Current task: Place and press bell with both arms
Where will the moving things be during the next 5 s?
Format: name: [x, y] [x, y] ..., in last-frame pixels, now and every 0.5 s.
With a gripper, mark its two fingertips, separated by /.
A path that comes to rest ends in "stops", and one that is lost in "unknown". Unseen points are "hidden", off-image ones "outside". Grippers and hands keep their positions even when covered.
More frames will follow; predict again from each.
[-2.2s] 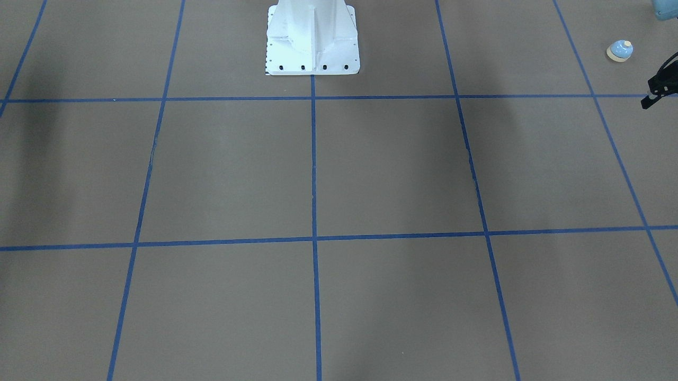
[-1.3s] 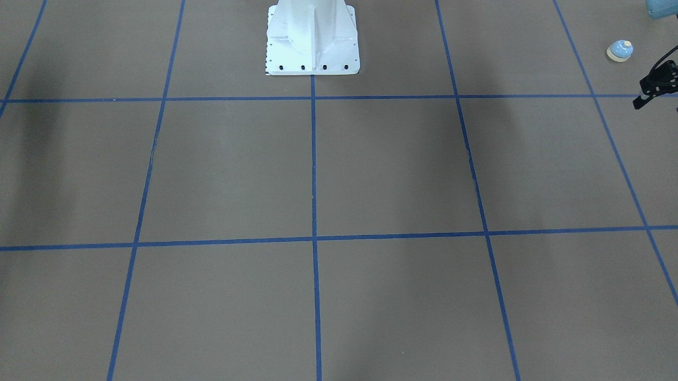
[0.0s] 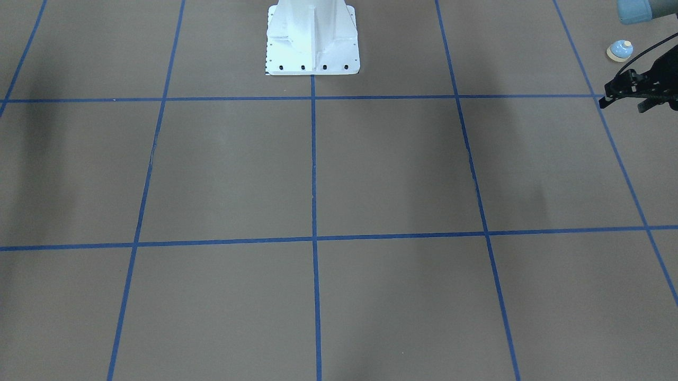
robot's left gripper: [638, 109]/[602, 105] [643, 84]/[611, 80] [653, 70]/[622, 69] [651, 61]/[621, 61] [650, 56]/[621, 56] [647, 51]/[620, 52] [646, 50]/[619, 51] [643, 48]/[616, 50] [642, 52]/[617, 56] [645, 53]/[619, 59] [637, 49]/[612, 54]

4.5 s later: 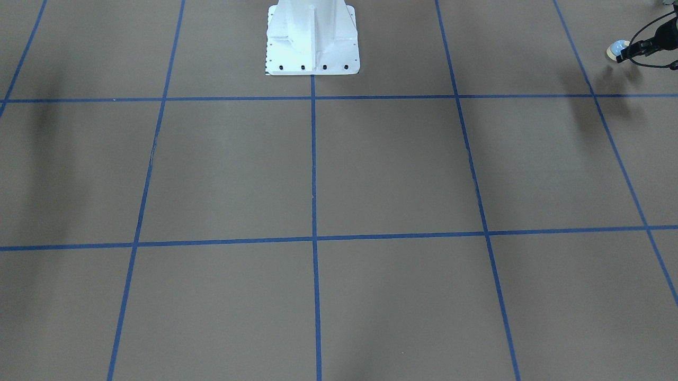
light blue bell: [620, 51] [620, 51] [620, 51] [620, 51] [620, 51] [614, 49] [608, 47] [602, 46] [556, 73] [491, 107] [392, 149]
robot's left gripper: [645, 54]/[619, 59] [637, 49]/[613, 54] [634, 51]/[609, 55] [633, 53]/[608, 57] [634, 51]/[608, 55] [631, 49]/[610, 52] [628, 41]/[611, 42] [610, 45]/[593, 47] [562, 72]/[547, 73] [495, 109]/[479, 111] [405, 145]/[382, 149]

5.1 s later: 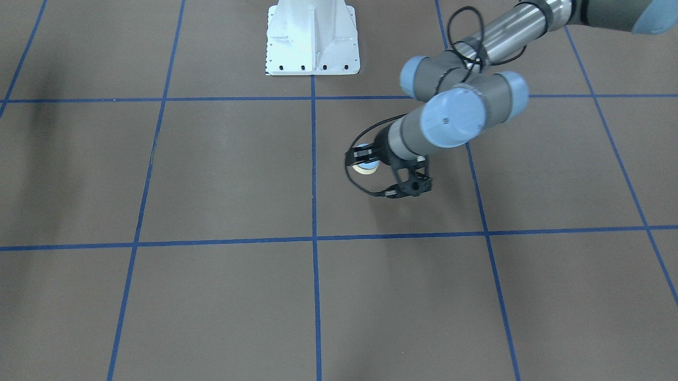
light blue bell: [366, 160] [314, 178] hidden hidden hidden hidden hidden hidden [314, 180] stops
robot's left gripper: [379, 155]/[354, 159] [322, 174]/[297, 179] [322, 176]/[297, 182] [323, 174]/[298, 180] [325, 174]/[300, 180] [326, 175]/[301, 181] [330, 175]/[296, 182] [327, 166]/[289, 173] [392, 151]/[353, 154] [479, 144]/[441, 145] [512, 138]/[474, 139]
robot's right gripper: outside outside outside outside outside outside outside [17, 140]/outside [162, 153]/[120, 158] [282, 148]/[255, 149] [311, 158]/[311, 158]

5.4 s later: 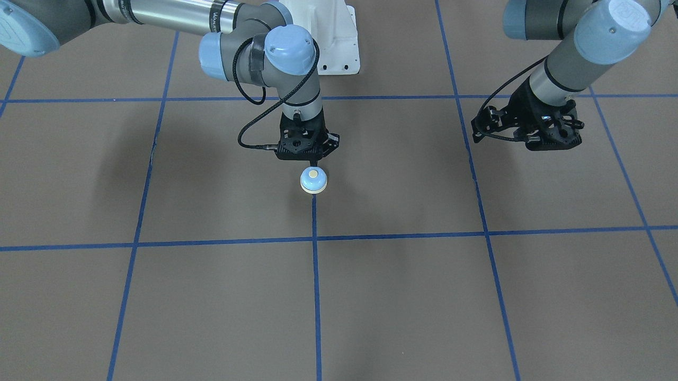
robot's left gripper: [513, 138]/[475, 139] [512, 138]/[474, 139] [512, 137]/[474, 138] [514, 138]/[476, 139] [563, 136]/[523, 133] [657, 125]/[613, 117] outside/[659, 105] outside/[673, 102] outside/[677, 100] outside outside
robot's right gripper: [315, 163]/[315, 163] [311, 168]/[311, 168] [313, 173]/[313, 173] [270, 176]/[270, 176] [142, 172]/[142, 172] outside outside outside outside stops

